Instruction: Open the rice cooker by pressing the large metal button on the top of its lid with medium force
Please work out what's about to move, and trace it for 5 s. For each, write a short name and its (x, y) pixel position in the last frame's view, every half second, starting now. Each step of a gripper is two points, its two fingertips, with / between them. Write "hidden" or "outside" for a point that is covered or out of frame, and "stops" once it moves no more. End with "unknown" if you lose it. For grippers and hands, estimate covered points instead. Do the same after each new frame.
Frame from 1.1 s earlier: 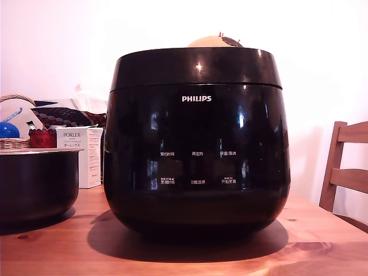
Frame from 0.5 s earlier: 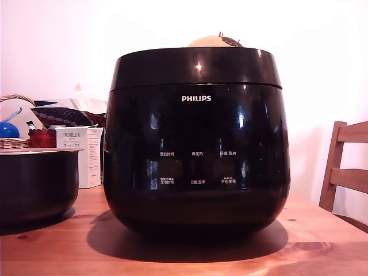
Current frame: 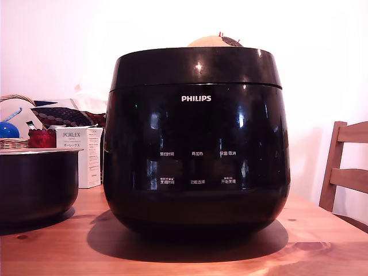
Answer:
black robot gripper: outside outside outside outside outside (189, 20)/(192, 16) (197, 45)/(200, 41) (204, 51)/(206, 48) (206, 53)/(208, 50) (201, 55)/(203, 52) (198, 56)/(200, 53)

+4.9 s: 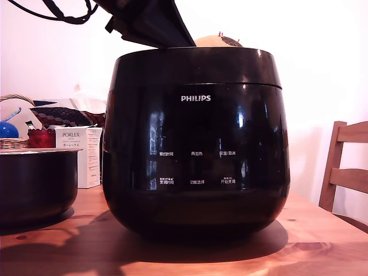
black rice cooker lid: (196, 68) (196, 68) (196, 68) (196, 68) (196, 65) (195, 57) (195, 48) (195, 46) (194, 41) stops
black robot gripper: (198, 56)/(200, 53) (198, 56)/(200, 53) (204, 55)/(206, 52) (214, 54)/(216, 51) (209, 41)/(211, 39) (204, 27)/(206, 25) (198, 14)/(201, 10) (195, 9)/(198, 5) outside outside outside

